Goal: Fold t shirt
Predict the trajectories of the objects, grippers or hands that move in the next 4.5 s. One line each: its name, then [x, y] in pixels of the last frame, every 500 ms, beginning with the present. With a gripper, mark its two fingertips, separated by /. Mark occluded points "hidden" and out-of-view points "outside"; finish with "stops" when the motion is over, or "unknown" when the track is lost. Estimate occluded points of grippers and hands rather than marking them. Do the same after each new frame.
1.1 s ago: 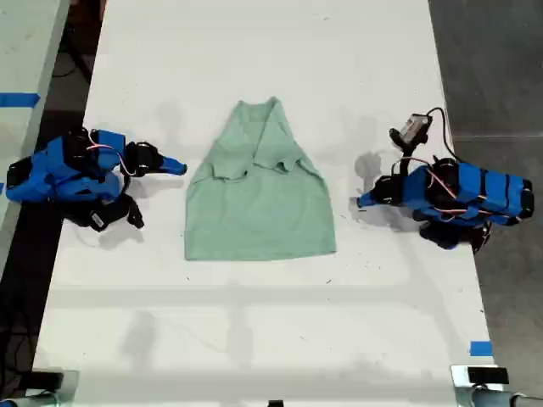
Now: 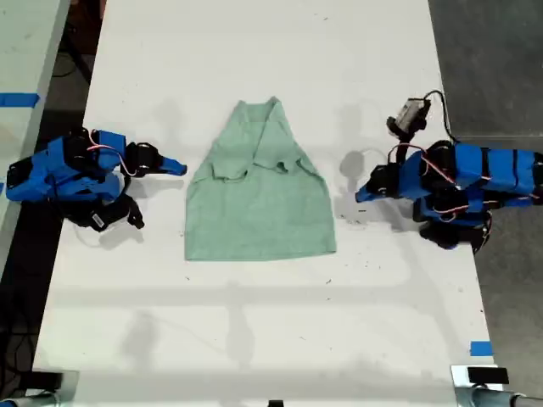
mint green t-shirt: [259, 195] [260, 195] [267, 197] [277, 202] [266, 200] stops
robot's right gripper: [360, 197]/[361, 197] [334, 207]/[351, 207] [339, 210]/[345, 210] [327, 202]/[328, 202] [288, 212]/[290, 211] [297, 206]/[303, 205] [355, 200]/[356, 200] [362, 207]/[363, 207] stops

